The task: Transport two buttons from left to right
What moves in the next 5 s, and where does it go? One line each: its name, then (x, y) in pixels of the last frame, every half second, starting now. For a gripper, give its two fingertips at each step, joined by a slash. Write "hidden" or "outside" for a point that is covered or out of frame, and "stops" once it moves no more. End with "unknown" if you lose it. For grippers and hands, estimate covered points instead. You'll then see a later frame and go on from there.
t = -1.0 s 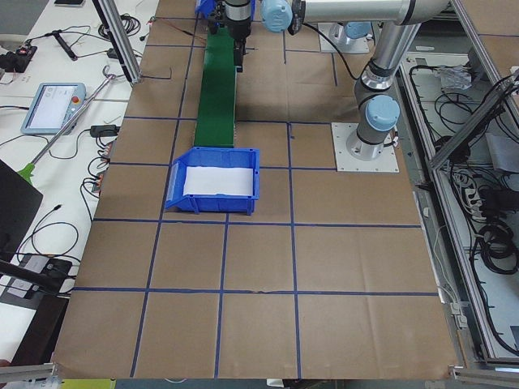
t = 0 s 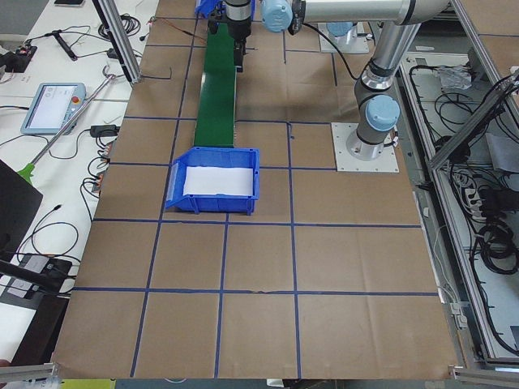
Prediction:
robot's right gripper: outside outside (220, 1)/outside (221, 2)/outside (222, 3)/outside outside outside outside outside outside outside

